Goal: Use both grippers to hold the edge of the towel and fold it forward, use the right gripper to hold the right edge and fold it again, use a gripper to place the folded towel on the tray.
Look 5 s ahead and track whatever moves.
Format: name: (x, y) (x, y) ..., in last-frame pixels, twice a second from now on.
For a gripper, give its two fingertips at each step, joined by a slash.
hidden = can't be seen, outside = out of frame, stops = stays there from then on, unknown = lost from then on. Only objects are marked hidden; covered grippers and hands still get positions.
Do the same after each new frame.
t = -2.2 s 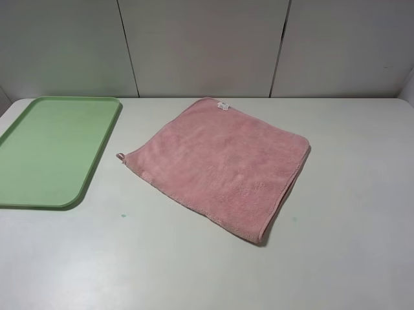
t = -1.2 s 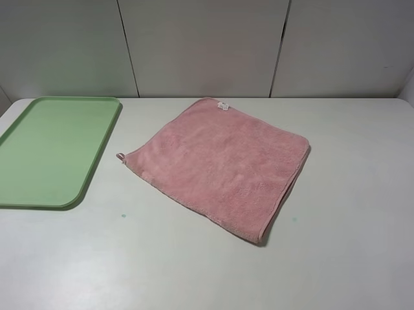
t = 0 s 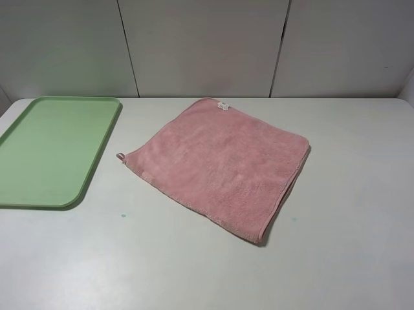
left gripper: outside outside (84, 163)/(87, 119) (95, 176)/(103, 133) (105, 194)/(122, 152) (99, 197)/(125, 158) (99, 195)/(129, 158) (105, 188)/(134, 153) (107, 185)/(136, 151) (108, 187)/(136, 153) (108, 190)/(137, 157)
right gripper: outside outside (370, 189)/(411, 161) (351, 194)/(391, 161) (316, 216)/(348, 174) (284, 237)/(305, 191) (259, 231)/(280, 189) (247, 236)/(267, 194) (242, 250)/(260, 207) (238, 269)/(255, 222) (237, 270)/(255, 223)

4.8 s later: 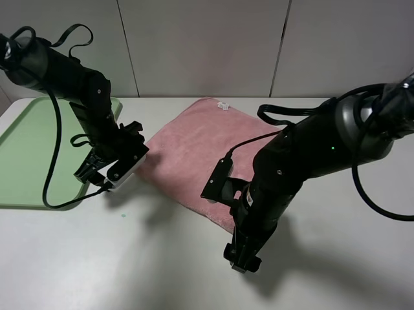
pink towel: (220, 165) (220, 165) (220, 169) (220, 171) (216, 176) (210, 179) (210, 184) (210, 187) (209, 188) (215, 188) (219, 185)
left gripper: (108, 191)/(136, 157) (110, 188)/(137, 157) (122, 174)/(129, 166) (123, 173)/(127, 169) (116, 178)/(120, 174) (105, 177)/(109, 170) (95, 169)/(100, 163) (95, 165)/(100, 159) (107, 161)/(111, 154) (124, 151)/(128, 146) (143, 140)/(146, 135)
right gripper: (237, 270)/(255, 223) (238, 269)/(255, 224) (246, 245)/(250, 234) (248, 242)/(250, 236) (252, 246)/(255, 241) (262, 236)/(265, 231) (280, 231)/(283, 225) (285, 223)/(288, 217) (283, 204)/(285, 199) (282, 177)/(285, 172) (277, 173)/(280, 168)

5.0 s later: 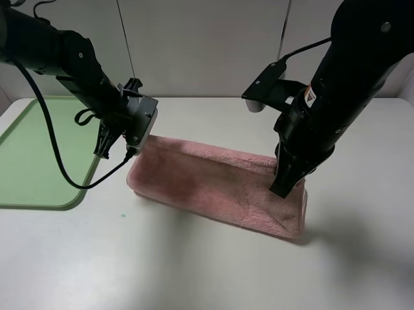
pink towel: (219, 185) (221, 183) (228, 189) stops
left gripper: (142, 140)/(146, 136) (149, 135)/(154, 124) (149, 135)/(163, 101) (143, 124)/(154, 91) (114, 96)/(114, 74) (80, 71)/(72, 53) outside outside outside outside outside
right gripper: (278, 174)/(280, 169) (278, 173)/(283, 161) (282, 196)/(298, 154) (284, 197)/(301, 155) (287, 193)/(307, 150) (296, 178)/(321, 136) (307, 162)/(337, 124) (300, 157)/(334, 121) (288, 151)/(328, 123) (271, 162)/(326, 147) (254, 169)/(314, 163)

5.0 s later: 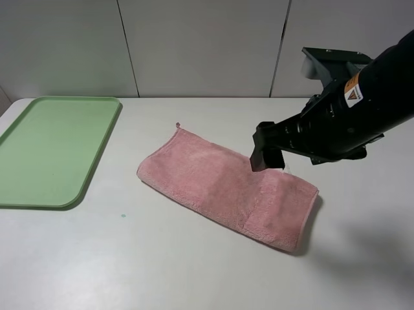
pink towel: (228, 189) (228, 189) (228, 189) (228, 189) (228, 189) (228, 189) (228, 188) (232, 186) (260, 174) (304, 173) (326, 171)
right gripper: (255, 169)/(315, 162) (255, 176)/(313, 176) (263, 185)/(319, 192) (271, 194)/(324, 208) (274, 206)/(325, 223) (273, 210)/(323, 226) (280, 210)/(302, 213) (290, 208)/(297, 206) (317, 168)/(324, 166) (361, 158)/(368, 155) (377, 149)/(385, 146)

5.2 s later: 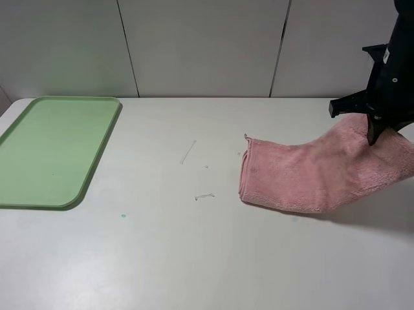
pink towel: (326, 169) (306, 171) (291, 173) (285, 173) stops
right gripper: (371, 145)/(378, 141) (331, 146)/(338, 143) (299, 148)/(306, 144) (282, 148)/(288, 145) (280, 146)/(297, 139) (284, 141)/(320, 129) (287, 136)/(343, 118) outside outside outside outside

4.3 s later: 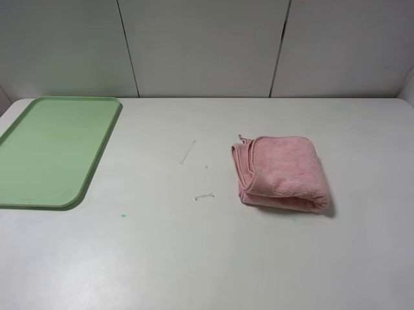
left gripper: outside outside outside outside outside outside (7, 134)/(0, 134) (79, 128)/(35, 127) (180, 137)/(127, 133) (243, 152)/(193, 147) (270, 166)/(222, 162)

